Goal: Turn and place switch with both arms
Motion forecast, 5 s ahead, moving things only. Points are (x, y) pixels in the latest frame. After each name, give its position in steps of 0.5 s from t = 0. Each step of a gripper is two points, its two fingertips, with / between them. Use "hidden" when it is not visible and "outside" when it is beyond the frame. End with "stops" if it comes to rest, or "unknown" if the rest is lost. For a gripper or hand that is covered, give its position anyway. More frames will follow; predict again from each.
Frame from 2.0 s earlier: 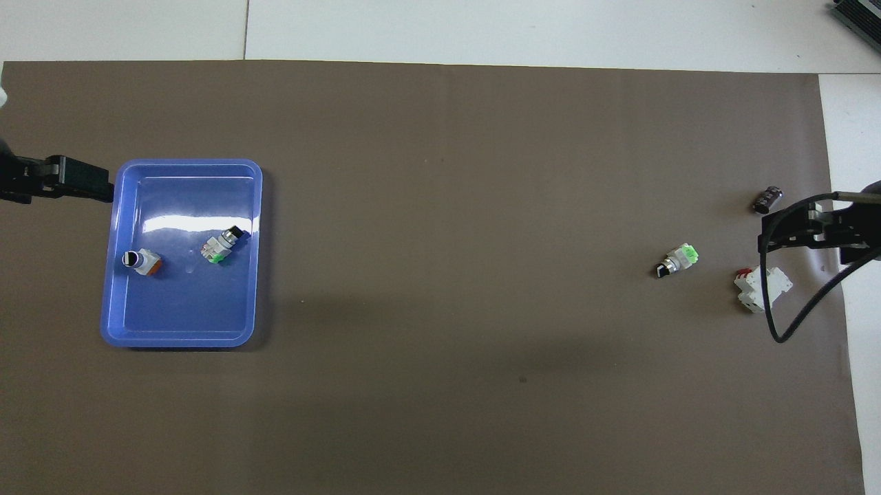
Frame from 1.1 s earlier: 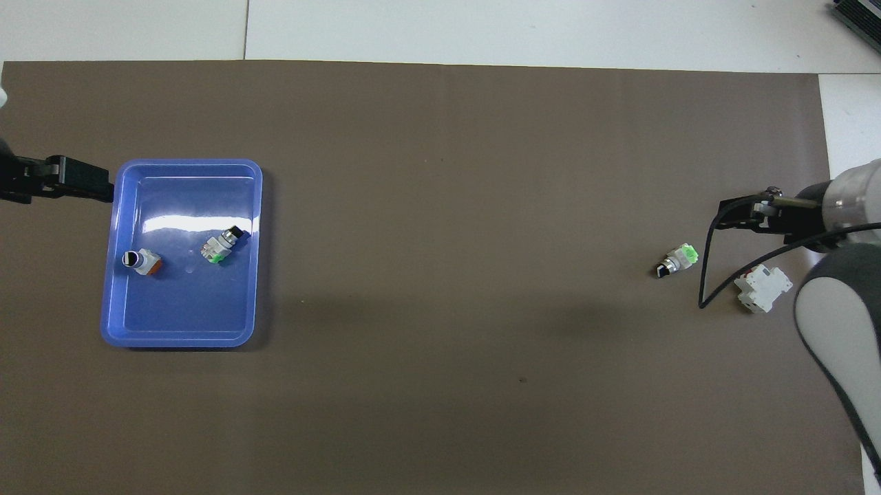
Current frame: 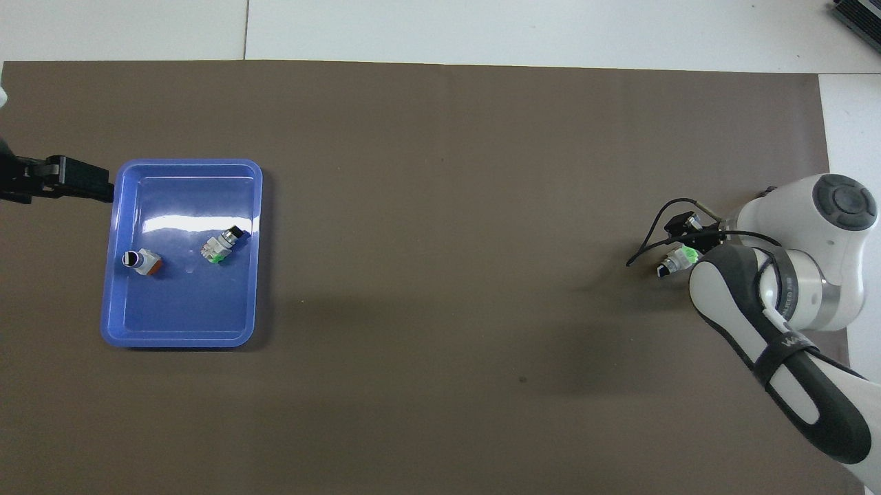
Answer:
white switch with green base and black knob: (676, 260) (676, 260) (680, 266) (673, 259) (642, 245) (560, 245) (459, 254) (397, 244) stops
robot's left gripper: (104, 191)/(25, 193) (104, 191)/(25, 193) (104, 191)/(25, 193) (104, 191)/(25, 193) (104, 191)/(25, 193) (114, 193)/(34, 192) (185, 198)/(119, 200) (259, 186)/(218, 197) (339, 208)/(304, 210) (357, 219)/(330, 217) (372, 231)/(353, 228)
robot's right gripper: (707, 273)/(668, 241) (705, 276)/(668, 242) (699, 279)/(669, 251) (679, 268)/(663, 253) (644, 253)/(633, 231) (552, 260)/(547, 230) (460, 276)/(458, 242) (392, 263)/(393, 228) stops

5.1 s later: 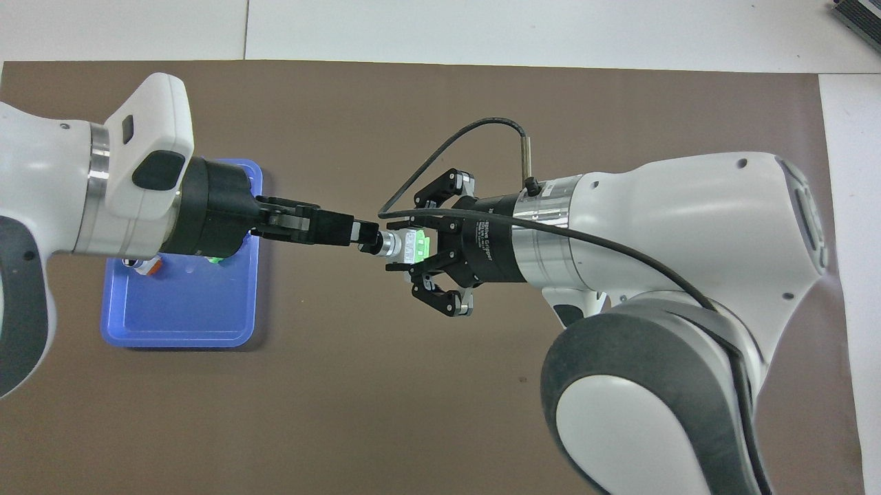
white switch with green base and black knob: (395, 245) (395, 249) (396, 246) (398, 245) (401, 243) (403, 241) (404, 237) (404, 235) (401, 235) (399, 234) (368, 209)
robot's left gripper: (373, 231)/(354, 228) (371, 247)/(358, 244) (371, 254)/(365, 252) (372, 253)/(366, 252) (378, 248)/(373, 250) (383, 242)/(378, 248) (384, 233)/(381, 241) (383, 227)/(381, 236) (381, 227)/(380, 236) (378, 225)/(376, 234) (350, 205)/(348, 214)
robot's right gripper: (390, 265)/(391, 230) (389, 268)/(390, 233) (391, 266)/(392, 231) (392, 265)/(393, 230) (395, 262)/(396, 228) (397, 260)/(398, 226) (397, 256)/(398, 221) (396, 254)/(398, 219) (395, 254)/(396, 219) (394, 257)/(396, 218) (433, 287)/(417, 210)

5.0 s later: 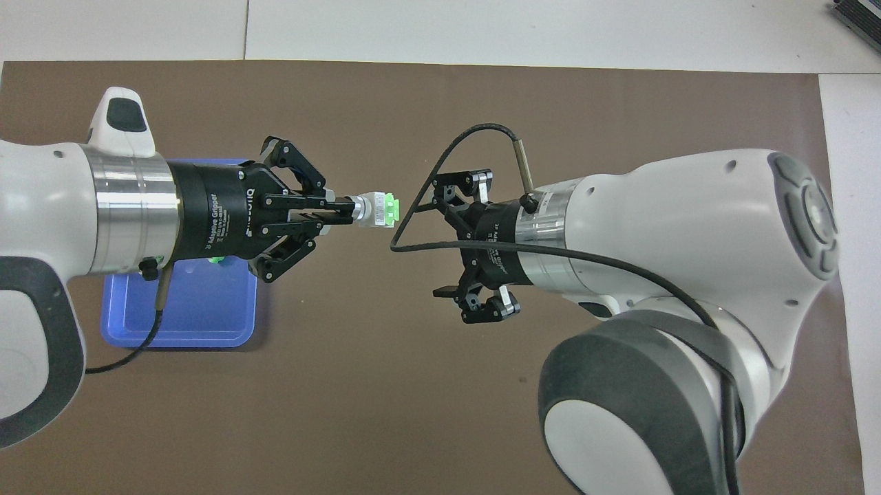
white switch with green base and black knob: (368, 209) (278, 205) (183, 237) (168, 274) (180, 296) (184, 305) stops
robot's left gripper: (350, 205)/(348, 214) (258, 202)/(256, 209) (151, 238)/(147, 243) (152, 274)/(147, 278) (161, 266)/(134, 277) (140, 220)/(76, 228) (118, 235)/(35, 236) (124, 230)/(39, 230) (123, 218)/(38, 219) (126, 213)/(41, 213) (132, 215)/(49, 215)
robot's right gripper: (433, 287)/(417, 210) (575, 250)/(528, 198) (702, 225)/(635, 200) (797, 235)/(723, 219) (847, 244)/(770, 229) (857, 260)/(777, 246) stops

